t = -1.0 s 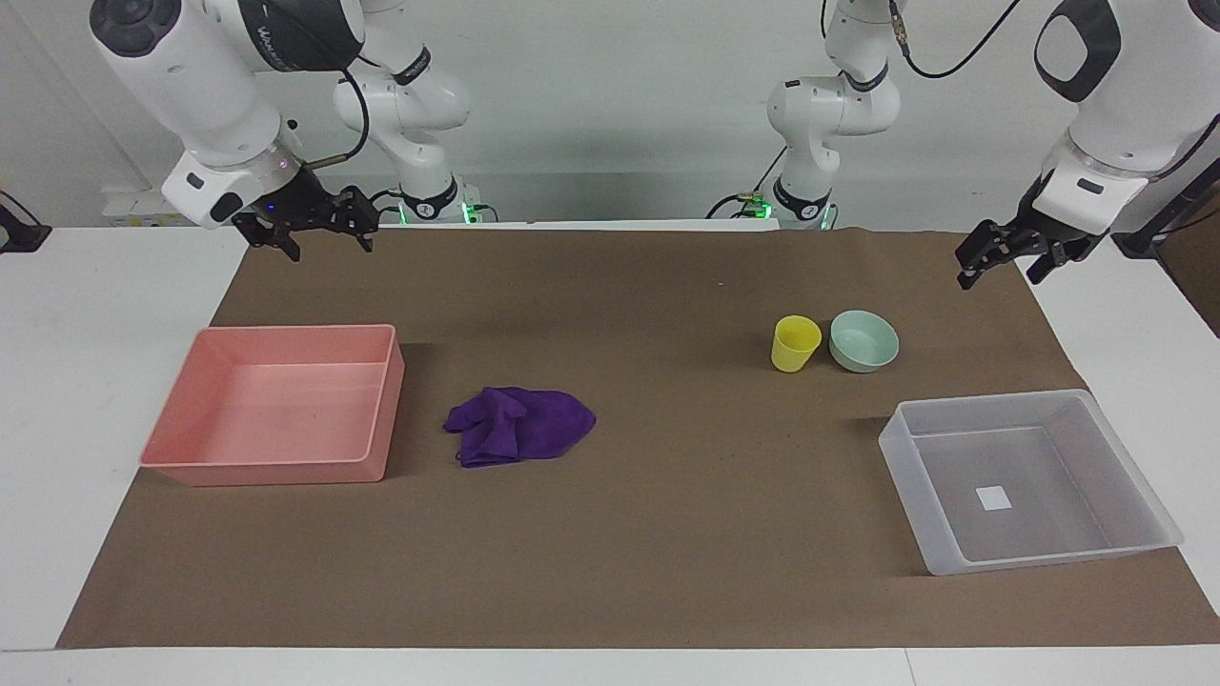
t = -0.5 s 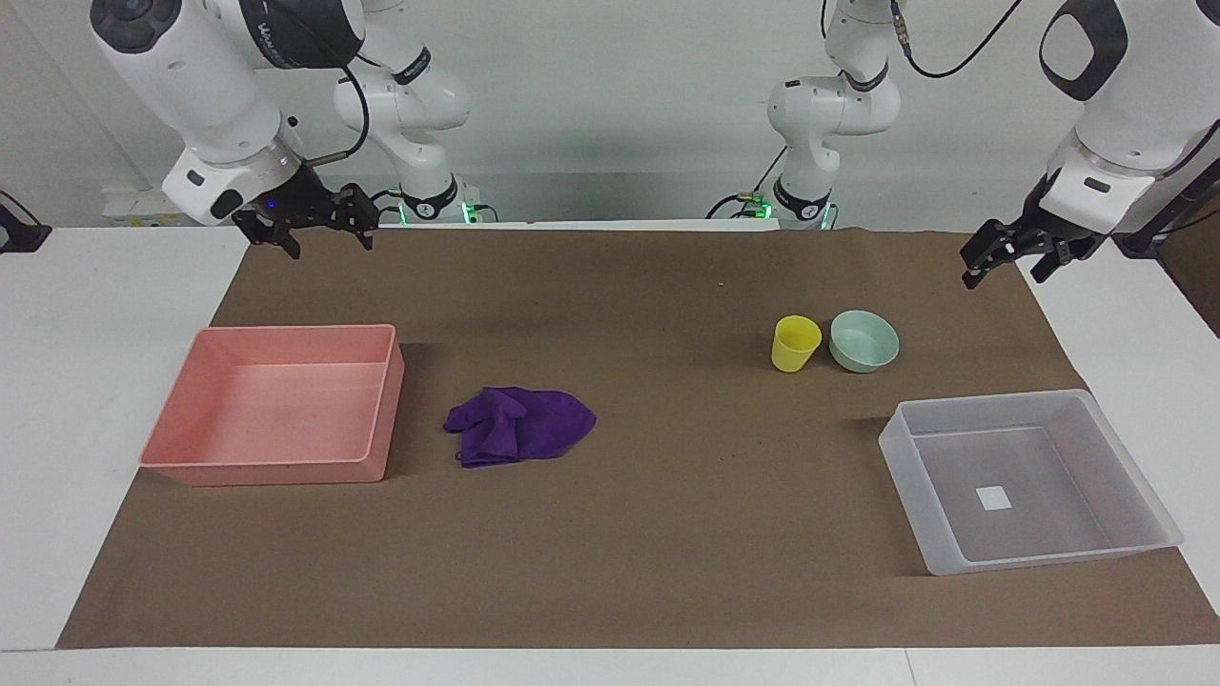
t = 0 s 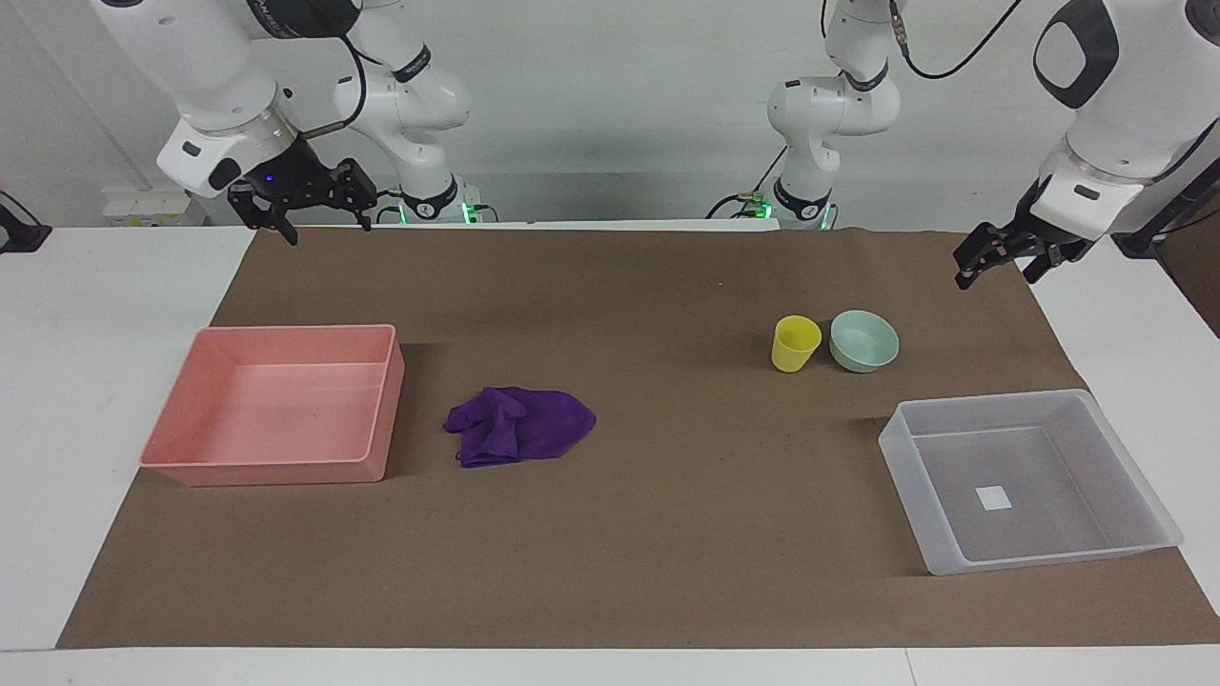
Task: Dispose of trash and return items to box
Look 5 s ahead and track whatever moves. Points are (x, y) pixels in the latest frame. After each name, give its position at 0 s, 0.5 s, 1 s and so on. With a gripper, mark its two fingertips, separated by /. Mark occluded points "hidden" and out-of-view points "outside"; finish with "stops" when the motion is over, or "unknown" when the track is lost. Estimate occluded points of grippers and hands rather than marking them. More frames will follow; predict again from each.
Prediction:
purple cloth: (518, 425) (518, 425) (518, 425) (520, 425) (522, 425) (501, 423) (440, 380) (376, 343) (313, 357) (314, 374) (325, 398)
mint green bowl: (864, 341) (864, 341) (864, 341) (863, 342) (862, 343) (913, 332) (982, 391) (996, 459) (986, 472) stops
robot's left gripper: (967, 284)/(1029, 277) (914, 297)/(968, 291) (866, 322)/(912, 317) (864, 352)/(889, 347) (885, 346)/(887, 346) (937, 334)/(939, 333) (1010, 388)/(1012, 388) (1022, 455)/(1024, 455) (999, 468)/(1011, 461) (948, 398)/(994, 380) (812, 340)/(858, 328)
robot's right gripper: (298, 238)/(365, 226) (356, 302)/(421, 289) (448, 399)/(506, 384) (488, 433)/(540, 418) (497, 440)/(527, 432) (488, 428)/(496, 426) (433, 379)/(441, 378) (367, 338)/(376, 336) (301, 357)/(310, 356) (304, 378)/(312, 378) (295, 381)/(323, 380)

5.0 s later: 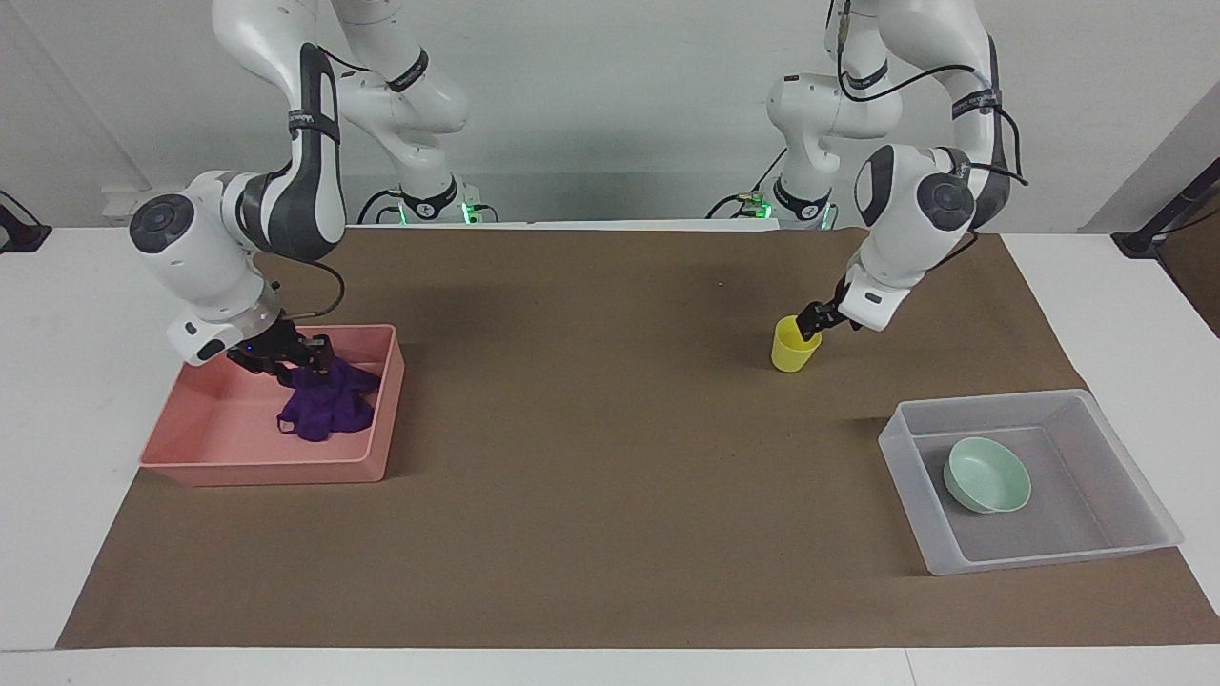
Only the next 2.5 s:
yellow cup: (795, 343) (795, 343) (830, 343) (947, 379) (1001, 448) (991, 467)
robot's left gripper: (807, 339)/(852, 327) (804, 344)/(827, 338) (840, 341)/(841, 341) (969, 365)/(970, 364) (1018, 445)/(1019, 444) (1006, 457)/(1013, 451)
robot's right gripper: (292, 380)/(325, 379) (311, 350)/(372, 338) (318, 312)/(382, 300) (300, 270)/(368, 257) (294, 250)/(361, 237) (296, 248)/(363, 237)

